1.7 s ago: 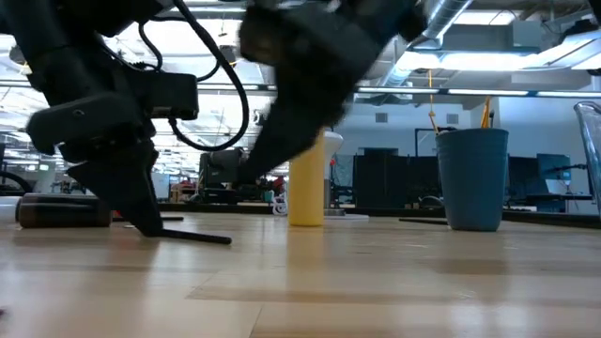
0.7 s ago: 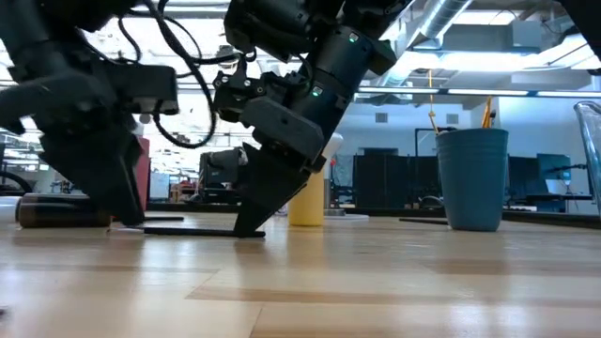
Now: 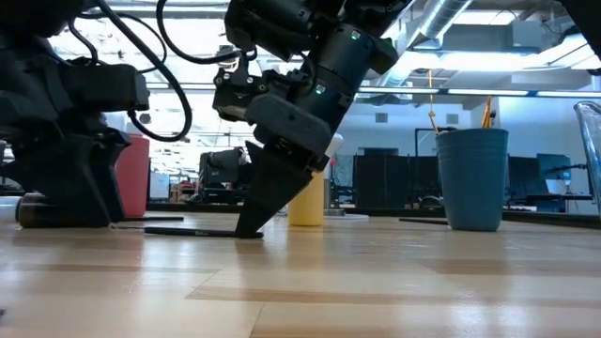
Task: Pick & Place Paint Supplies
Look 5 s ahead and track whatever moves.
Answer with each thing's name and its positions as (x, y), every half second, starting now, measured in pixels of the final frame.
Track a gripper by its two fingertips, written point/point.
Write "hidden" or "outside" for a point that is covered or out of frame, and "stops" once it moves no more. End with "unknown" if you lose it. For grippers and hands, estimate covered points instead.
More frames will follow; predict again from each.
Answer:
black paintbrush with white lettering: (190, 232) (190, 232) (190, 232) (184, 232) (172, 228) (167, 221) (165, 219) (164, 217) hidden hidden hidden
robot's left gripper: (118, 220)/(106, 225) (122, 221)/(107, 227) (130, 237)/(115, 244) (111, 256)/(110, 256) (102, 226)/(102, 226) (113, 223)/(113, 223) (117, 220)/(117, 220) (174, 92)/(166, 83) outside outside outside
robot's right gripper: (244, 241)/(248, 239) (244, 242)/(248, 239) (244, 242)/(247, 238) (242, 242)/(247, 238) (236, 240)/(242, 236) (235, 238)/(240, 235) (238, 238)/(239, 237) (233, 234)/(233, 234) (218, 56)/(219, 56) outside outside

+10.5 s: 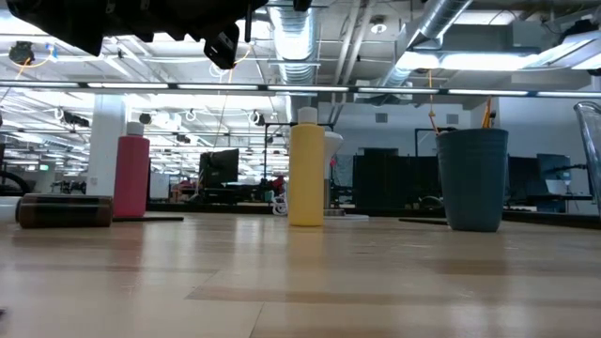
black paintbrush with white lettering: (249, 9) (249, 11) (296, 9) hidden (451, 66) (464, 94) (472, 124) (479, 161) (481, 169) stops
robot's left gripper: outside outside (266, 10)/outside (263, 0)/outside (264, 0)/outside outside outside outside outside outside (224, 15)/outside
robot's right gripper: outside outside outside outside (436, 36)/(436, 36) (443, 69)/(443, 70) (447, 88)/(448, 89) (443, 83)/(448, 87) (434, 44)/(442, 54) outside outside

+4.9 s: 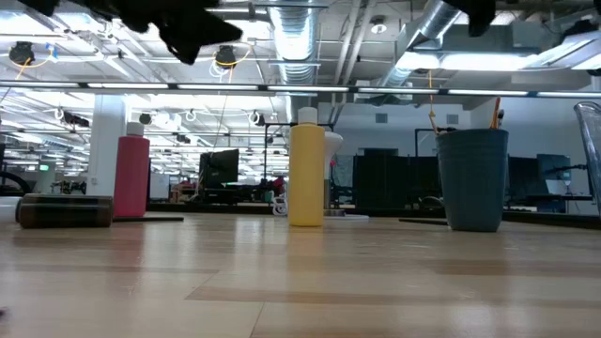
black fine-tipped paintbrush: hidden hidden hidden hidden hidden hidden hidden (32, 252) (93, 250) (154, 247) (194, 245)
robot's left gripper: (237, 33)/(221, 6) outside (90, 47)/outside outside outside (29, 246)/outside (67, 240)/outside (47, 255)/(29, 259) (91, 248)/(90, 248) (100, 251)/(99, 251) (104, 248)/(104, 248)
robot's right gripper: outside outside outside outside outside/(335, 1) outside outside outside (333, 94)/(330, 106) (313, 171)/(309, 176) (308, 224)/(305, 221)

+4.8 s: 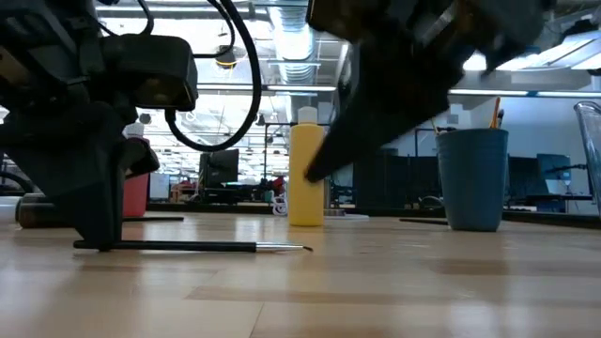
black fine-tipped paintbrush: (191, 246) (198, 243) (206, 239) (214, 236) (218, 223) (219, 221) (281, 173) (301, 137) (297, 120) (293, 125) (293, 132)
robot's left gripper: (99, 250)/(99, 250) (106, 248)/(106, 248) (122, 241)/(122, 241) (130, 237)/(130, 237) (160, 218)/(159, 217) (215, 4)/outside (199, 49)/(190, 36) (233, 100)/(223, 112) (249, 111)/(243, 125) (254, 125)/(251, 134) (251, 135)/(251, 135)
robot's right gripper: (310, 182)/(306, 184) (301, 241)/(300, 237) (316, 254)/(314, 248) (323, 255)/(323, 254) (321, 254)/(321, 254) (312, 247)/(312, 247) (339, 199)/(339, 199) (372, 147)/(372, 147) (358, 129)/(358, 129) (350, 133)/(350, 133) (350, 134)/(350, 134)

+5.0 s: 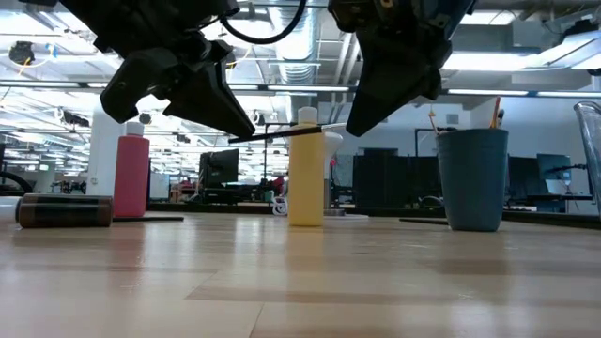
black fine-tipped paintbrush: (293, 132) (293, 132) (292, 132) (281, 81) (270, 29) hidden hidden hidden hidden hidden hidden
robot's left gripper: (251, 135)/(251, 135) (246, 138)/(241, 145) (253, 139)/(246, 149) (239, 163)/(239, 163) (247, 110)/(247, 110) outside outside outside outside outside outside
robot's right gripper: (350, 134)/(350, 134) (350, 134)/(350, 134) (349, 134)/(349, 134) (337, 115)/(337, 115) outside outside outside outside outside outside outside

